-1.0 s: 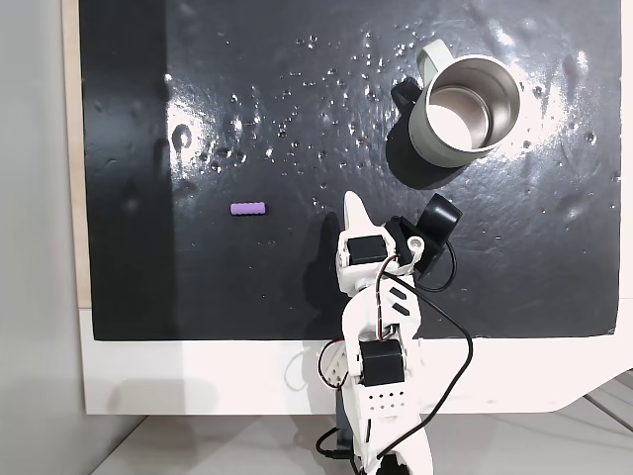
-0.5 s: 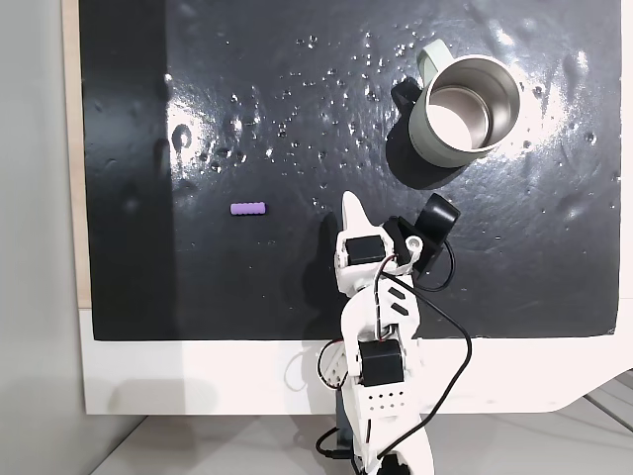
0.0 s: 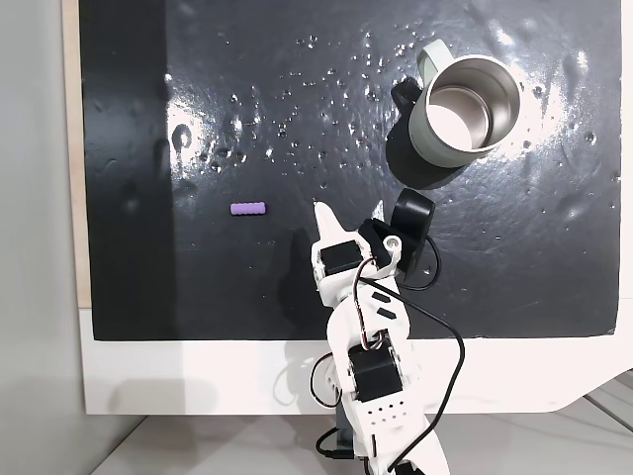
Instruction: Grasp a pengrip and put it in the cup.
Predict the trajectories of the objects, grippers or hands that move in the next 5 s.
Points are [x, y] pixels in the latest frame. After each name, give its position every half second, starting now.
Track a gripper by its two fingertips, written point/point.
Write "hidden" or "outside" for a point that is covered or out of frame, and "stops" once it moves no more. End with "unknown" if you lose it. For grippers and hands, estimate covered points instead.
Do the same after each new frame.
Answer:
gripper: [330, 205]/[330, 205] [300, 228]/[300, 228] [279, 226]/[275, 192] [244, 238]/[239, 188] [243, 230]/[240, 183] [248, 230]/[246, 189] [250, 223]/[248, 185] [261, 222]/[261, 205] [253, 210]/[253, 208] [227, 197]/[227, 196] [219, 186]/[218, 185]

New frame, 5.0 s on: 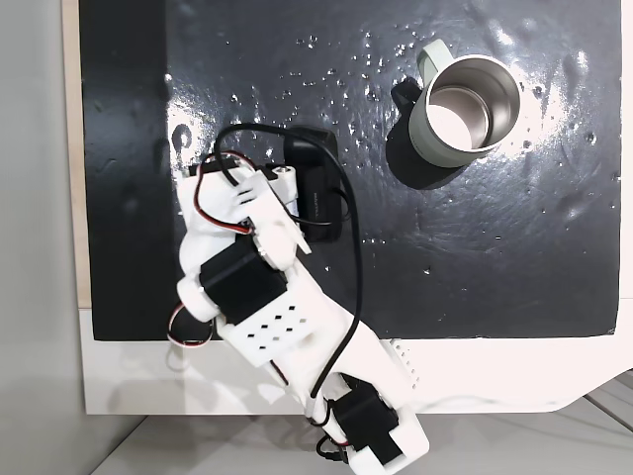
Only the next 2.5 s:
purple pengrip: hidden [342, 142] [442, 138] [497, 100] [473, 103] [454, 124]
gripper: [219, 186]/[218, 185] [334, 151]/[334, 149] [456, 141]/[457, 139] [508, 105]/[510, 104] [508, 101]/[541, 45] [506, 106]/[562, 10]

